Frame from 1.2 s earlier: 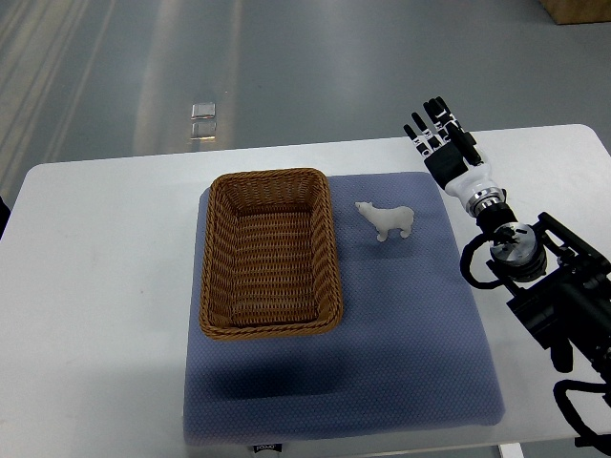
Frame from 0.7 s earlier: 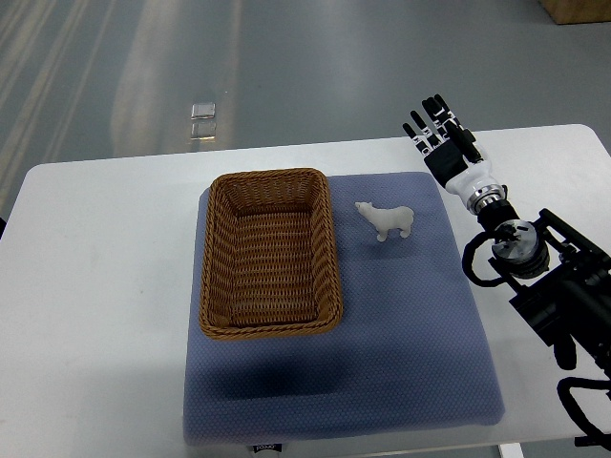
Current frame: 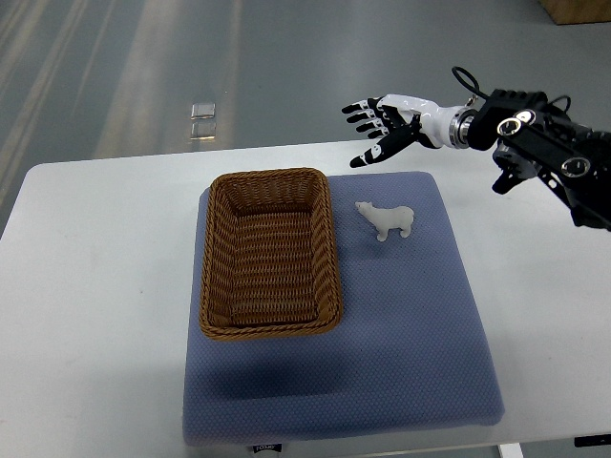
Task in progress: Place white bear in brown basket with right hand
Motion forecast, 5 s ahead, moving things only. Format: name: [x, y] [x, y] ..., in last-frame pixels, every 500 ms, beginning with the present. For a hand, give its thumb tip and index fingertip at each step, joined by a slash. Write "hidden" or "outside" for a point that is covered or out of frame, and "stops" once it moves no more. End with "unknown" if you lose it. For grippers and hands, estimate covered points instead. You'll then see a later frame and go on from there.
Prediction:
white toy bear: [386, 220] [386, 220] [386, 220] [386, 220] [386, 220] [391, 206] [403, 171] [368, 89] [283, 166] [256, 212] [270, 238]
right robot hand: [352, 164]/[344, 111] [392, 151]/[366, 99] [388, 189]/[358, 139] [393, 221]/[366, 174] [392, 230]/[369, 191] [393, 220]/[376, 188] [399, 180]/[391, 155] [366, 99]/[356, 68] [280, 175]/[270, 147] [253, 222]/[243, 195] [267, 247]/[259, 220]

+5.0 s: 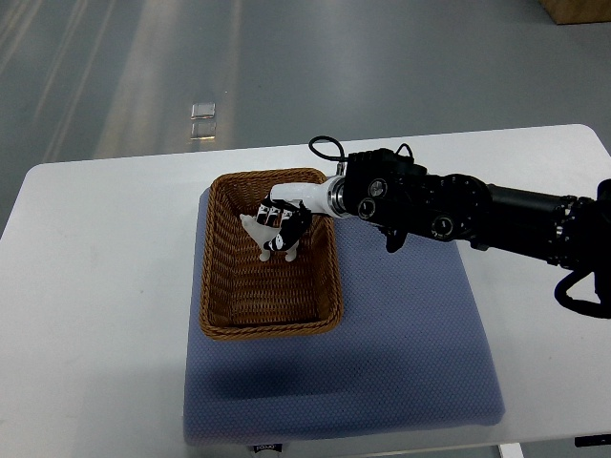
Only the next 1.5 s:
right robot hand: [267, 247]/[259, 220] [250, 215]/[235, 172] [264, 170]/[247, 121] [375, 94]/[368, 74]

